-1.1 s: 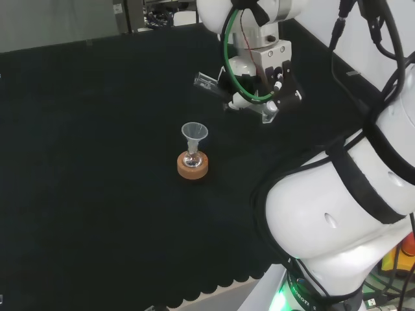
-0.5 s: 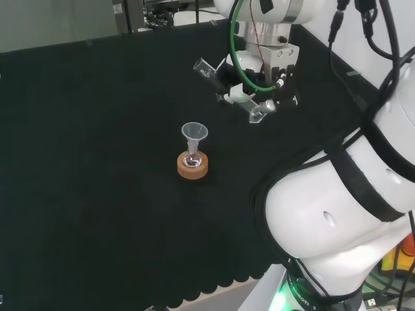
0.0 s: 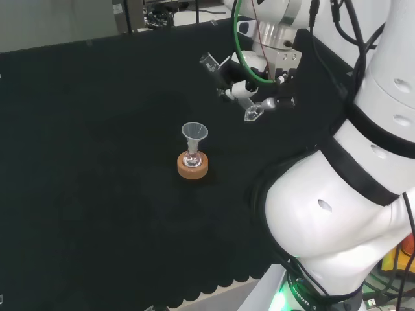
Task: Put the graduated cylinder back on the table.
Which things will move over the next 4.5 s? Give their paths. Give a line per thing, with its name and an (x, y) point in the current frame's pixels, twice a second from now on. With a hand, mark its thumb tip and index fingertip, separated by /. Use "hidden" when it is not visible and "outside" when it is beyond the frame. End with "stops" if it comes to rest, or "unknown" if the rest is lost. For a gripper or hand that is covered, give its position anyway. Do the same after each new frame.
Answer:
clear glass graduated cylinder: (230, 87) (231, 71) (219, 69) (214, 72) (209, 74) (206, 76) stops
five-fingered robot hand: (220, 93)/(217, 77) (222, 77)/(219, 63) (211, 74)/(209, 62) (206, 75)/(204, 66) (201, 77)/(200, 69) (198, 79)/(196, 71) (197, 81)/(196, 74) (198, 83)/(196, 73) (199, 81)/(198, 65) (202, 74)/(204, 49)

